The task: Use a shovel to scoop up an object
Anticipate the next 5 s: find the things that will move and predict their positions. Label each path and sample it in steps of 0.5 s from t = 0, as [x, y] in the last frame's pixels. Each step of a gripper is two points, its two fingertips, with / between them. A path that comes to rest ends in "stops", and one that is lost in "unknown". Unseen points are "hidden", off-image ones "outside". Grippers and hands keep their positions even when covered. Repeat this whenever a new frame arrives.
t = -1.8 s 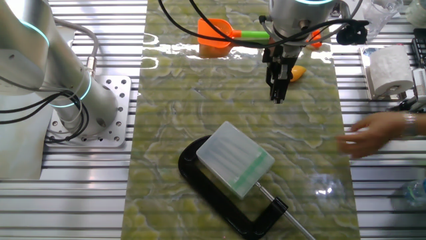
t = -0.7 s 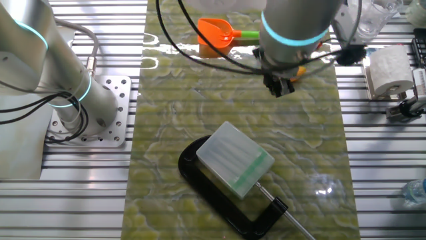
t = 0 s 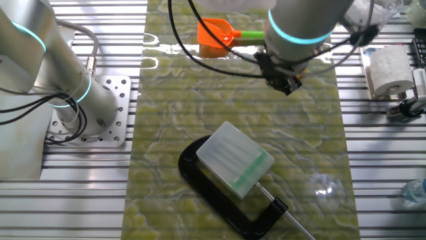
gripper: [271, 84]/[271, 84] [271, 85]/[271, 85] [271, 85]/[271, 85] [271, 85]/[271, 85] [270, 84]/[270, 84] [270, 78]/[270, 78] [267, 63]/[267, 63] [262, 46]/[266, 58] [270, 39]/[272, 46] [271, 37]/[274, 47] [272, 38]/[274, 48]

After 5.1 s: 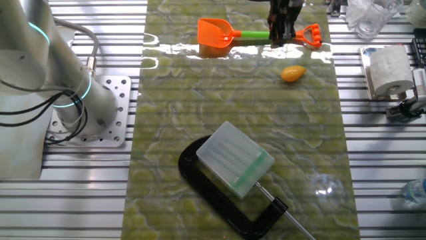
gripper: [272, 39]/[274, 48] [270, 38]/[275, 50] [266, 21]/[273, 44] [261, 8]/[265, 29] [258, 11]/[260, 27] [258, 17]/[260, 33] [266, 15]/[268, 31] [269, 19]/[271, 34] [270, 27]/[272, 37] stops

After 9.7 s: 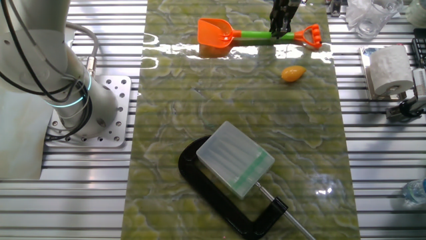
orange toy shovel with green shaft: [259, 34] [260, 34] [261, 34] [263, 28] [265, 21] [266, 17] [274, 8] [280, 2] [281, 2] [279, 2] [277, 1]
gripper: [272, 34]/[272, 39] [272, 34]/[272, 39] [273, 34]/[273, 38] [279, 23]/[280, 27] [280, 13]/[282, 17] [281, 3]/[285, 6] outside outside stops

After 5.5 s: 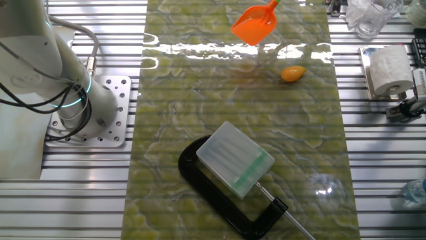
orange toy shovel with green shaft: [277, 1] [271, 0] [275, 0] [284, 1] [291, 0] [295, 1] [300, 2] [306, 2] [311, 4] [315, 8] [317, 12]

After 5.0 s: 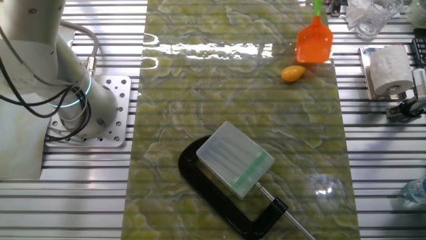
orange toy shovel with green shaft: [317, 12] [319, 15] [319, 18] [318, 21] [318, 23] [316, 26] [313, 29] [311, 32] stops
small yellow toy mango: [293, 73] [293, 73] [292, 74] [292, 74] [291, 75] [287, 80] [282, 84] [278, 89] stops
gripper: outside outside outside outside outside outside [316, 2]/[321, 2] [316, 3]/[321, 4] [316, 7]/[320, 8] [318, 4]/[323, 5] [316, 1]/[321, 2]

